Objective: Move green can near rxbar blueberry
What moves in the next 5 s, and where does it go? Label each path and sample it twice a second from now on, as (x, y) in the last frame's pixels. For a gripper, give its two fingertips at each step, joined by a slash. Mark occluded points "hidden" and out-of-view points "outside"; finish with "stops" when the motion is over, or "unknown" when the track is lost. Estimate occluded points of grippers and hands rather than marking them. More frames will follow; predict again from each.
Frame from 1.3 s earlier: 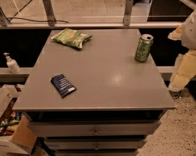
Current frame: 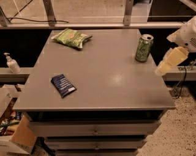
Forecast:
green soda can: (144, 48) (144, 48) (144, 48) (144, 48) (144, 48) (144, 48) (144, 47) (143, 46) (141, 46) (132, 48) (116, 52)
white robot gripper with yellow fingers: (159, 73)/(168, 38) (155, 67)/(169, 39) (152, 63)/(167, 40) (148, 60)/(163, 41) (143, 58)/(158, 41) (140, 54)/(152, 42) (140, 52)/(150, 41) (138, 51)/(149, 40) (136, 51)/(147, 40) (128, 53)/(138, 42) (113, 57)/(122, 45)

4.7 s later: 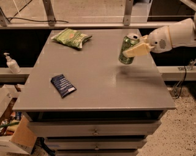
green soda can: (129, 49) (110, 53) (92, 59) (80, 65) (77, 69) (76, 70) stops
white robot gripper with yellow fingers: (125, 54)/(135, 42) (107, 59)/(116, 46) (88, 66)/(96, 51) (78, 72)/(84, 56) (74, 76)/(80, 59) (73, 78)/(79, 61) (73, 78)/(78, 61) (73, 79)/(79, 61) (76, 86)/(80, 58) (80, 88)/(81, 57) (89, 83)/(92, 54)

